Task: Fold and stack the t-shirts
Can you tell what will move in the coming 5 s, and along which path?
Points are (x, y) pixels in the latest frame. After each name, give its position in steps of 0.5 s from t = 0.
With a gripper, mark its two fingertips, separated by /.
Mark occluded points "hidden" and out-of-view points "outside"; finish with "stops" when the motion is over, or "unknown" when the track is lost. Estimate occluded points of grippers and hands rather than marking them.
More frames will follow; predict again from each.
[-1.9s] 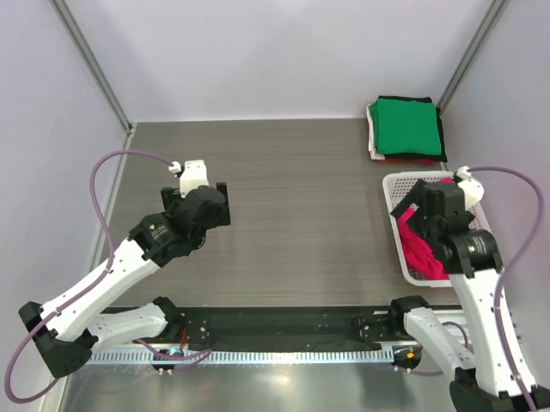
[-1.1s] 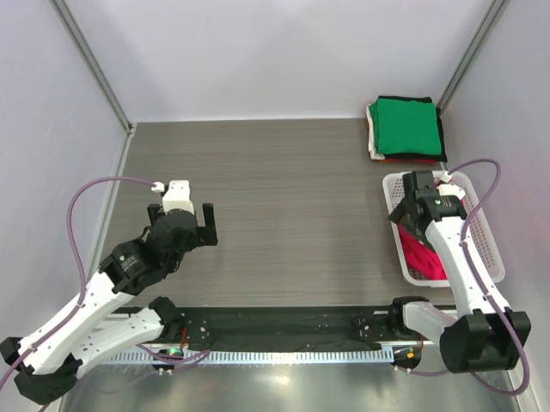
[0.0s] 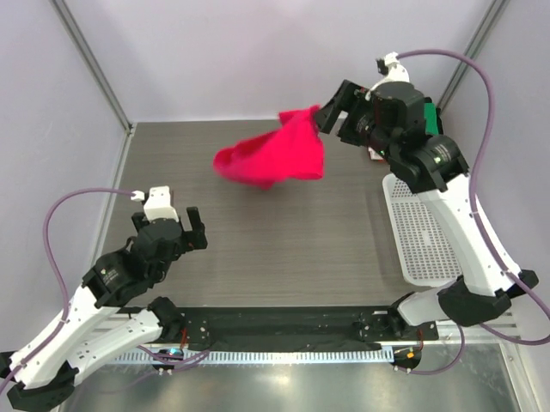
red t-shirt: (277, 154) (232, 207) (232, 208) (232, 208) (232, 208) (232, 208) (232, 208) (234, 207) (253, 196) (286, 205) (286, 205)
robot's left gripper: (169, 227)/(204, 224) (166, 228)/(201, 223) (164, 205)/(195, 194) (148, 215)/(179, 201) (154, 229)/(184, 217) (155, 231)/(185, 218) (156, 230)/(186, 217) (156, 230)/(186, 217) (149, 183)/(175, 167) (168, 184)/(186, 172) (214, 151)/(234, 145)
robot's right gripper: (317, 114)/(342, 123) (333, 193)/(357, 206) (260, 186)/(281, 190) (231, 204)/(250, 205) (239, 206)/(257, 207) (227, 196)/(243, 198) (239, 206)/(253, 207) (246, 203)/(246, 203) (312, 141)/(312, 141) (328, 178)/(328, 178) (325, 179)/(325, 179)

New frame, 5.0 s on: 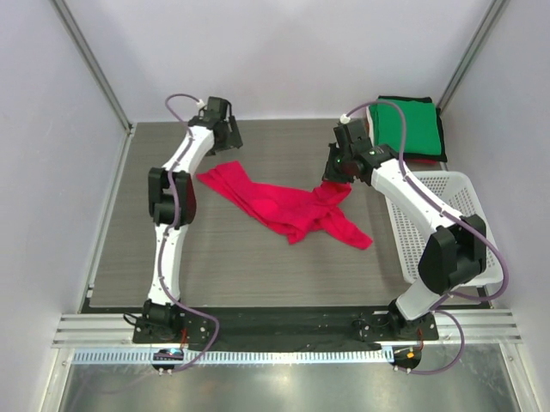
red t-shirt: (286, 205) (286, 205) (284, 202) (265, 216) (261, 219) (260, 219) (260, 218) (257, 197) (288, 158) (318, 276) (274, 258)
robot's left gripper: (216, 153)/(237, 147) (228, 164)/(238, 163) (227, 153)/(227, 153) (158, 219)/(187, 207) (171, 209)/(194, 198) (184, 196)/(199, 188) (193, 190)/(195, 188) (179, 144)/(179, 144) (76, 146)/(76, 146) (72, 144)/(72, 144) (143, 179)/(159, 170)
robot's right gripper: (325, 179)/(325, 179) (325, 182)/(325, 182) (330, 181)/(330, 181) (340, 176)/(340, 176) (340, 181)/(340, 181) (339, 183)/(339, 183) (338, 185)/(338, 185) (343, 129)/(343, 129) (468, 138)/(468, 138) outside (343, 122)/(371, 127)

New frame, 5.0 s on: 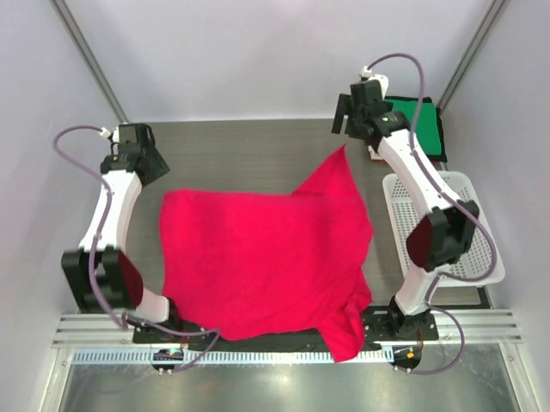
red t-shirt: (271, 257) (272, 261) (272, 262) (272, 261) (272, 260) (272, 259) (271, 252) (271, 224) (271, 204) stops
robot's left gripper: (142, 183)/(161, 172) (151, 194)/(174, 179) (169, 231)/(192, 217) (168, 231)/(191, 217) (168, 232)/(191, 218) (171, 234)/(193, 220) (183, 223)/(202, 212) (185, 186)/(203, 176) (178, 165)/(199, 153) (167, 216)/(190, 202) (166, 237)/(189, 223)
robot's right gripper: (341, 126)/(370, 131) (326, 166)/(350, 174) (312, 189)/(326, 195) (315, 187)/(316, 187) (282, 138)/(300, 146) (314, 184)/(335, 189) (327, 198)/(348, 201) (319, 155)/(338, 159) (314, 135)/(332, 142) (317, 204)/(335, 207) (325, 250)/(338, 250)

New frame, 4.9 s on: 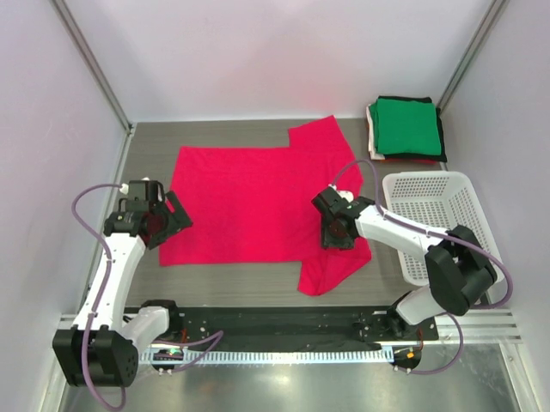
red t-shirt: (271, 204) (271, 204) (271, 204) (271, 205) (271, 205) (271, 205) (271, 204) (270, 200) (269, 190) (268, 184) (268, 183)
robot's left gripper: (166, 238)/(189, 223) (166, 239)/(189, 224) (164, 238)/(187, 223) (159, 267)/(174, 247) (158, 271)/(165, 254) (159, 263)/(162, 256) (161, 256)/(161, 256) (156, 239)/(156, 239) (159, 218)/(159, 218) (159, 201)/(159, 201) (167, 197)/(167, 197)
robot's right gripper: (327, 248)/(340, 248) (329, 256)/(339, 256) (335, 253)/(339, 253) (345, 262)/(345, 262) (342, 264)/(343, 264) (342, 264)/(342, 264) (343, 264)/(343, 264) (347, 233)/(347, 233) (355, 181)/(355, 181) (361, 159)/(361, 159) (367, 160)/(367, 160)

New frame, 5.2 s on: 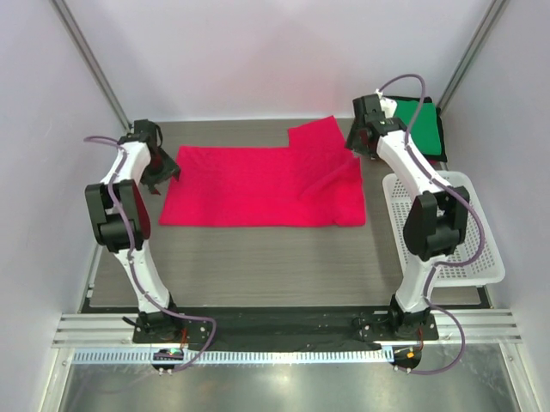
red t-shirt: (268, 183) (268, 183) (268, 183) (268, 182) (270, 174) (269, 213) stops
robot's left gripper: (160, 193)/(175, 181) (158, 230)/(178, 211) (164, 239)/(179, 220) (172, 224)/(174, 221) (162, 202)/(162, 202) (153, 256)/(163, 236) (147, 244)/(165, 220) (152, 245)/(174, 225) (151, 241)/(173, 222) (148, 240)/(170, 222) (145, 190)/(163, 175)
robot's right gripper: (356, 149)/(373, 155) (353, 198)/(374, 209) (349, 221)/(363, 229) (358, 220)/(360, 221) (367, 194)/(367, 194) (366, 236)/(382, 245) (354, 189)/(379, 201) (315, 135)/(335, 139) (314, 134)/(330, 137) (320, 136)/(320, 136) (320, 140)/(320, 140)

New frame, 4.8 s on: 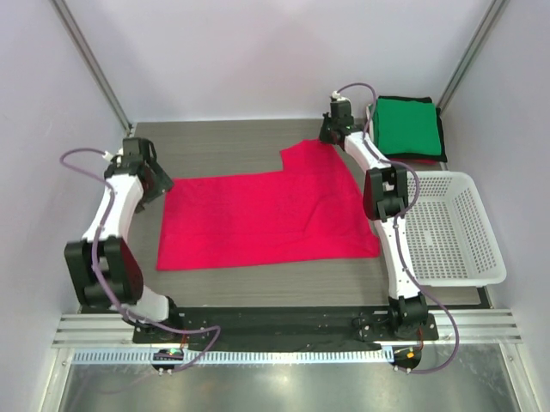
red t-shirt: (270, 214) (270, 214) (270, 215) (270, 215) (270, 213) (269, 218) (267, 226) (267, 229) stops
robot's left gripper: (145, 208)/(166, 191) (158, 187)/(172, 176) (167, 182)/(175, 176) (172, 179)/(172, 179) (169, 177)/(169, 177) (169, 191)/(169, 191) (167, 198)/(167, 198) (162, 199)/(162, 199) (153, 217)/(161, 210) (158, 217)/(171, 205) (193, 227)/(207, 220)
robot's right gripper: (319, 138)/(319, 138) (321, 139)/(321, 139) (320, 145)/(320, 145) (321, 143)/(321, 143) (324, 135)/(324, 135) (335, 155)/(335, 155) (345, 174)/(345, 174) (359, 203)/(359, 203) (361, 224)/(365, 227) (347, 217)/(363, 230) (325, 225)/(342, 238)

